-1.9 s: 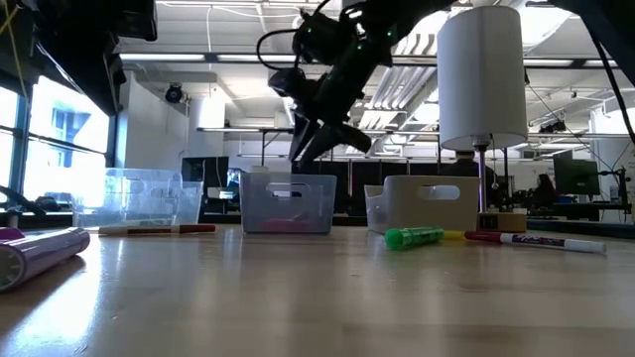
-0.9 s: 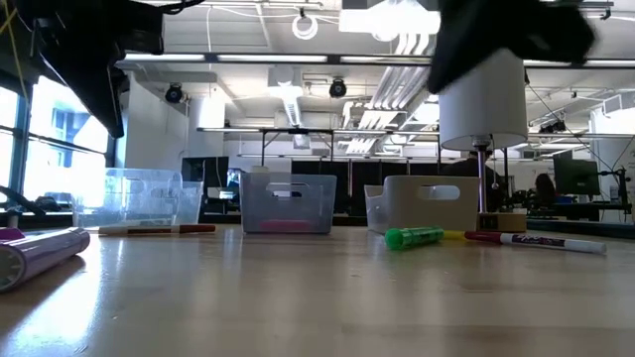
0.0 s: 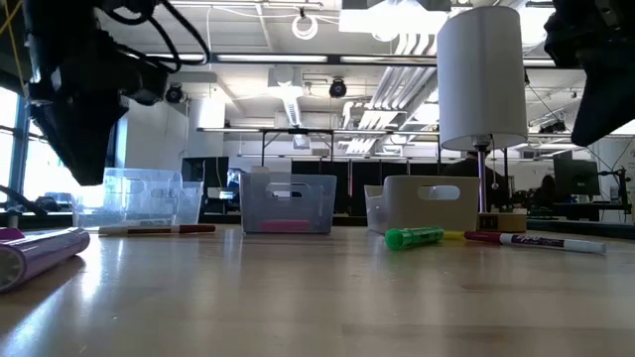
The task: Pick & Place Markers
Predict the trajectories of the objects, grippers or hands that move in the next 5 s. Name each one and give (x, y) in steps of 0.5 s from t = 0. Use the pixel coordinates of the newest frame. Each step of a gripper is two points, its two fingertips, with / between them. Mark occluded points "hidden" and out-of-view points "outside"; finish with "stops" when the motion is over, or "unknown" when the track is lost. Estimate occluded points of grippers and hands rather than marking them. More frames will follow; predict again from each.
white marker with brown cap: (157, 229) (157, 229) (157, 229) (157, 229) (157, 229) (157, 229) (162, 229) (186, 228) (206, 229) stops
robot's left gripper: (91, 183)/(99, 183) (44, 213)/(56, 212) (46, 239)/(52, 242) (74, 232)/(80, 236) (93, 232)/(97, 236) (98, 230)/(102, 232) (102, 230)/(102, 232) (96, 238)/(96, 238) (81, 186)/(81, 186) (128, 169)/(129, 168) (199, 192)/(222, 184)
robot's right gripper: (577, 144)/(577, 145) (547, 138)/(547, 138) (529, 132)/(529, 132) (519, 126)/(519, 126) (517, 125)/(517, 125) (516, 125)/(516, 125) (518, 126)/(518, 126) (516, 123)/(516, 123) (518, 123)/(518, 123) (522, 124)/(522, 124) (532, 125)/(532, 125)

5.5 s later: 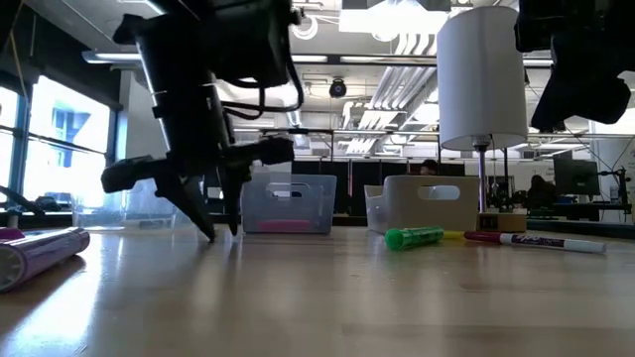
white marker with brown cap: (206, 229) (206, 230) (200, 230) (201, 231) (199, 231) (197, 231) (180, 232) (141, 244) (128, 247) (127, 247) (162, 208)
robot's left gripper: (216, 234)/(235, 231) (200, 229)/(218, 229) (205, 226)/(223, 225) (198, 231)/(216, 231) (192, 234)/(208, 234) (192, 238)/(197, 238) (160, 236)/(167, 236) (96, 245)/(122, 248) (119, 223)/(153, 227) (126, 249)/(157, 254) (140, 259)/(145, 260)
robot's right gripper: (536, 127)/(536, 127) (541, 128)/(541, 128) (543, 128)/(543, 128) (544, 128)/(544, 128) (549, 126)/(549, 126) (544, 118)/(544, 118) (533, 117)/(533, 117) (524, 114)/(524, 114) (519, 105)/(519, 105) stops

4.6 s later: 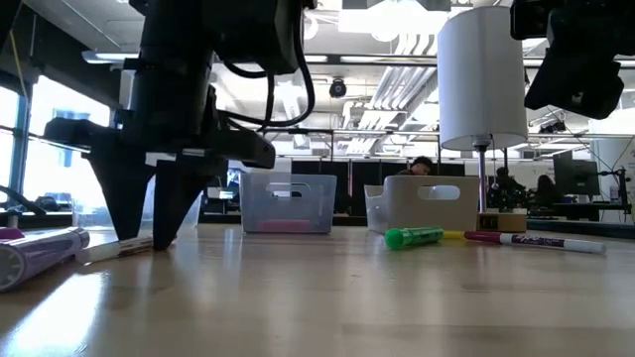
white marker with brown cap: (127, 247) (170, 199) (250, 101) (208, 116) (151, 170) (149, 212) (149, 220) stops
light purple marker: (38, 257) (25, 255) (42, 257) (12, 253) (23, 255) stops
robot's left gripper: (126, 254)/(156, 259) (136, 253)/(143, 254) (273, 109)/(276, 107) (214, 116)/(215, 116) (154, 170)/(157, 169) (148, 170)/(168, 165) (232, 94)/(233, 93) (200, 102)/(200, 102) (148, 67)/(148, 67) (139, 60)/(139, 60) (141, 59)/(141, 59)
robot's right gripper: (529, 105)/(529, 105) (524, 105)/(524, 105) (503, 94)/(503, 94) (466, 88)/(466, 88) (441, 94)/(441, 94) (439, 100)/(439, 100) (436, 102)/(436, 102) (415, 69)/(415, 69) (394, 84)/(394, 84) (419, 143)/(408, 145) (435, 221)/(415, 216)

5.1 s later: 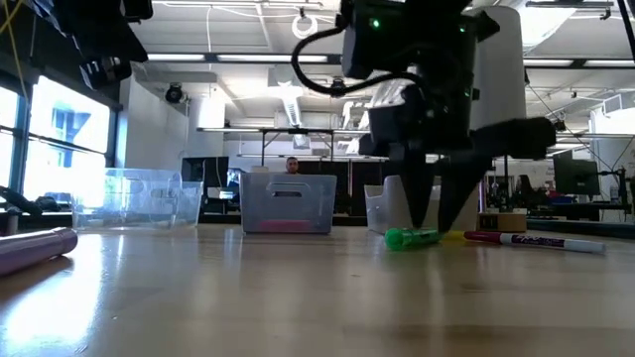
green highlighter: (414, 237) (418, 237) (367, 107) (382, 96) hidden hidden hidden hidden hidden hidden hidden
robot's left gripper: (145, 56)/(145, 56) (156, 57)/(156, 57) (155, 57)/(155, 57) (156, 59)/(156, 59) (162, 64)/(162, 64) (170, 91)/(172, 79) (108, 127)/(116, 119) (17, 142)/(33, 135) outside outside outside
robot's right gripper: (440, 233)/(419, 228) (429, 249)/(422, 247) (357, 112)/(358, 116) (377, 83)/(381, 86) (409, 171)/(417, 171) (406, 159)/(424, 161) (411, 116)/(426, 119) stops

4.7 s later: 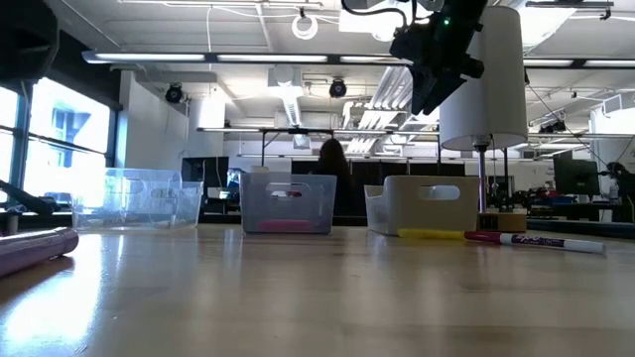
robot's left gripper: outside outside outside (61, 55)/(67, 49) outside outside outside outside outside outside (219, 18)/outside
robot's right gripper: (414, 115)/(425, 116) (414, 115)/(424, 116) (415, 115)/(424, 116) (403, 109)/(411, 113) outside outside outside outside outside outside (383, 126)/(388, 127)

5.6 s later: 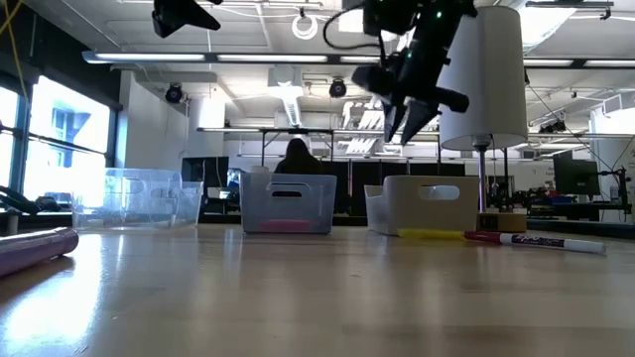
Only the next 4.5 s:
robot's left gripper: (220, 25)/(222, 2) (248, 7)/outside (194, 78)/(213, 59) (91, 114)/(128, 98) outside/(43, 185) outside outside outside (49, 87)/(58, 81) (244, 67)/(250, 62)
robot's right gripper: (386, 141)/(399, 143) (378, 86)/(386, 92) (414, 65)/(414, 65) (432, 56)/(432, 56) outside outside outside outside outside (463, 12)/(463, 12)

